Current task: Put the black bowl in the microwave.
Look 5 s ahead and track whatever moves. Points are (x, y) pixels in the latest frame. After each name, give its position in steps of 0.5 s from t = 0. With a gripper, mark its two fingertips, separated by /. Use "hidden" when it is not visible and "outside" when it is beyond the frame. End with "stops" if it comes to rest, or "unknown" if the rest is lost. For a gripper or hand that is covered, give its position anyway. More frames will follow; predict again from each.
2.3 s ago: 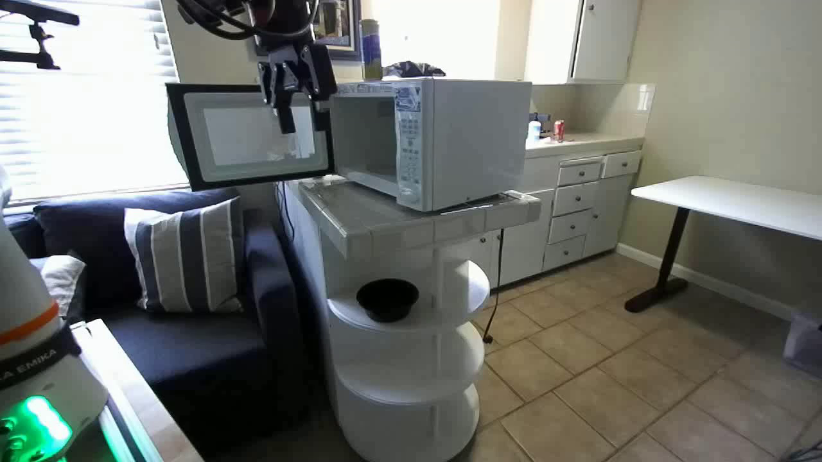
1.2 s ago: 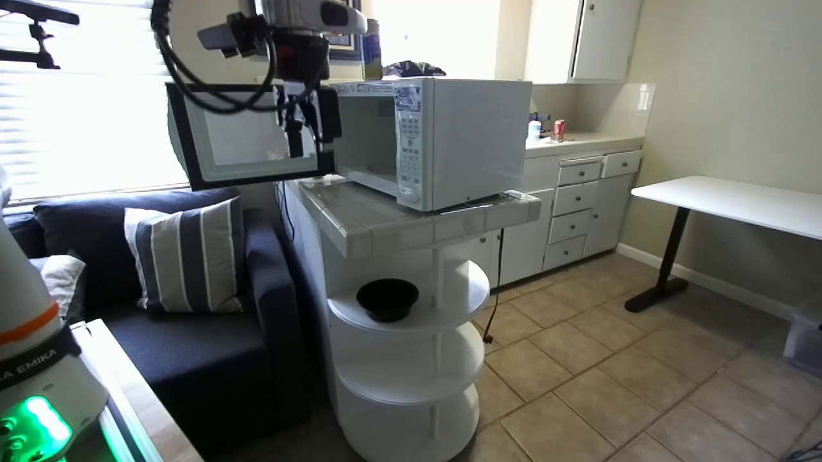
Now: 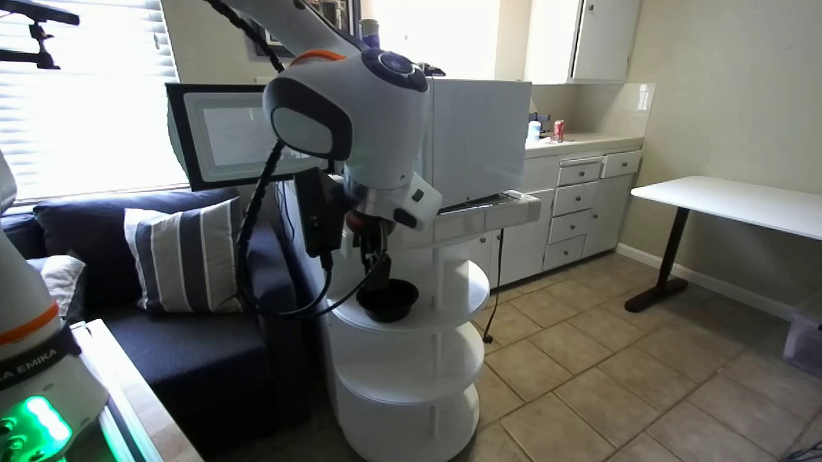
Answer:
gripper: (370, 288)/(358, 248) (368, 288)/(356, 248) (370, 313)/(359, 273) (384, 331)/(374, 291) (393, 333)/(384, 296) (392, 335)/(382, 300) (393, 335)/(382, 300) (391, 332)/(381, 297) (391, 326)/(382, 292) (390, 323)/(383, 298) (391, 321)/(385, 300)

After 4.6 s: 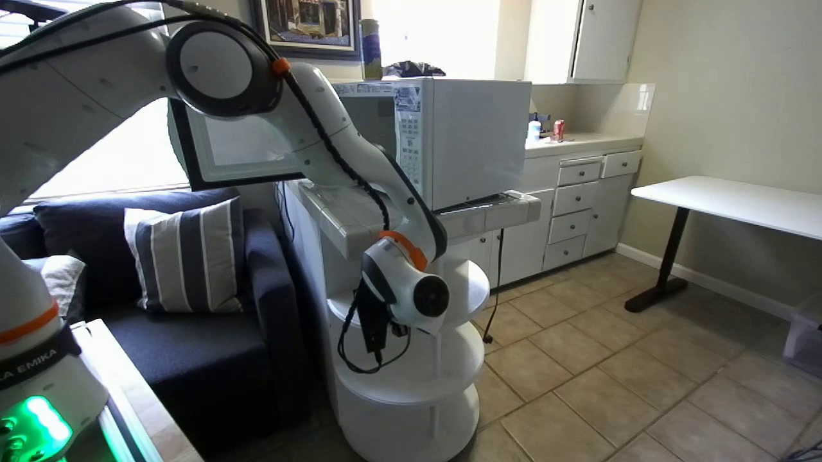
black bowl: hidden hidden hidden hidden hidden hidden (346, 314) (287, 288) (235, 251) (264, 210) (304, 167)
gripper: (389, 321)/(383, 299) (393, 322)/(387, 301) (393, 321)/(389, 307) (393, 317)/(392, 314) (401, 318)/(400, 315) (415, 327)/(414, 324) (380, 329)/(378, 326) (315, 306)/(312, 303) (274, 265)/(272, 262) (275, 206)/(273, 203) (320, 173)/(319, 171)

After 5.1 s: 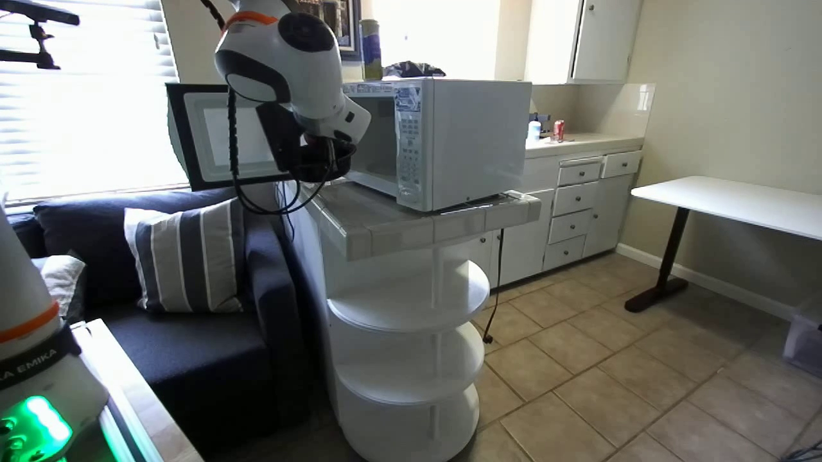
black bowl: (319, 160) (337, 157) (349, 150) (352, 150) (364, 152) (375, 154) (384, 155) (388, 156) stops
gripper: (329, 172)/(328, 170) (341, 165)/(341, 163) (349, 159)/(349, 157) (351, 159)/(351, 157) (361, 162)/(361, 160) (373, 160)/(373, 158) (384, 162)/(384, 160) (387, 164)/(387, 163) (387, 165)/(389, 161) (383, 167)/(389, 148) (380, 161)/(387, 135)

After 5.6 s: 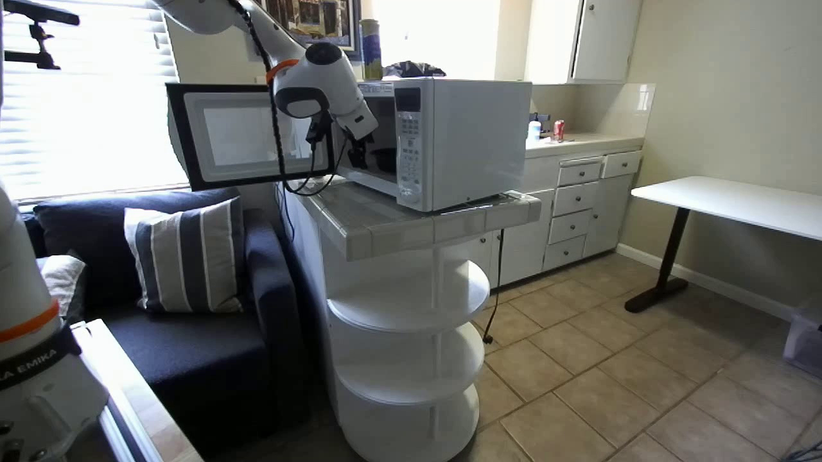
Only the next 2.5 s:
gripper: (365, 168)/(370, 144) (346, 162)/(345, 138) (333, 178)/(325, 157) (323, 165)/(311, 155) (296, 122)/(285, 114) (290, 88)/(278, 83)

